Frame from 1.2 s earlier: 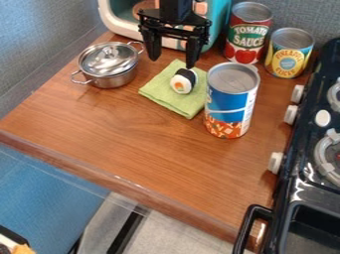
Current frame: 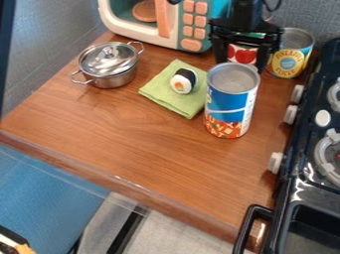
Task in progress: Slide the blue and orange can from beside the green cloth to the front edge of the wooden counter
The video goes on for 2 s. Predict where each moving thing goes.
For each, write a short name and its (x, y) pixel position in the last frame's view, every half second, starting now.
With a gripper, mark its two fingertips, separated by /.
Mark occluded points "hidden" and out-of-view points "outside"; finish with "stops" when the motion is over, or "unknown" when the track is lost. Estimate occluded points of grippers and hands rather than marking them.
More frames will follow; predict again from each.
blue and orange can: (231, 100) (230, 102) (215, 120) (198, 142) (189, 154)
black robot gripper: (222, 69)/(259, 74) (219, 90)/(260, 101) (206, 102)/(245, 117) (191, 125)/(229, 143) (186, 133)/(224, 151)

